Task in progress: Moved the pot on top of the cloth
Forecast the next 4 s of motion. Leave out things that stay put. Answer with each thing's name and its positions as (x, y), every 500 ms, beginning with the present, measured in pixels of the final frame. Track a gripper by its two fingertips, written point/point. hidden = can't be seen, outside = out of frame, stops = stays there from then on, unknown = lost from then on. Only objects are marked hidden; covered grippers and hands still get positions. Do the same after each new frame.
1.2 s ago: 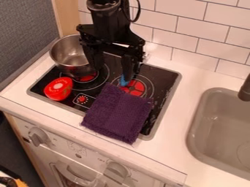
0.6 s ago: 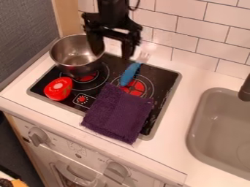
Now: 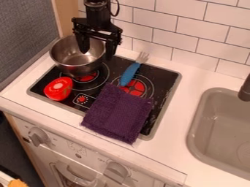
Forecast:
steel pot: (77, 56) (77, 56) (76, 55) (80, 54) (89, 51) (97, 57) (100, 93) (101, 98) (101, 100)
black robot gripper: (84, 53)/(108, 60) (86, 59)/(106, 63) (90, 61)/(102, 64) (99, 59)/(105, 61) (109, 56)/(114, 58) (118, 62)/(122, 64) (122, 105)/(127, 107) (122, 103)/(131, 109) (123, 93)/(145, 105)

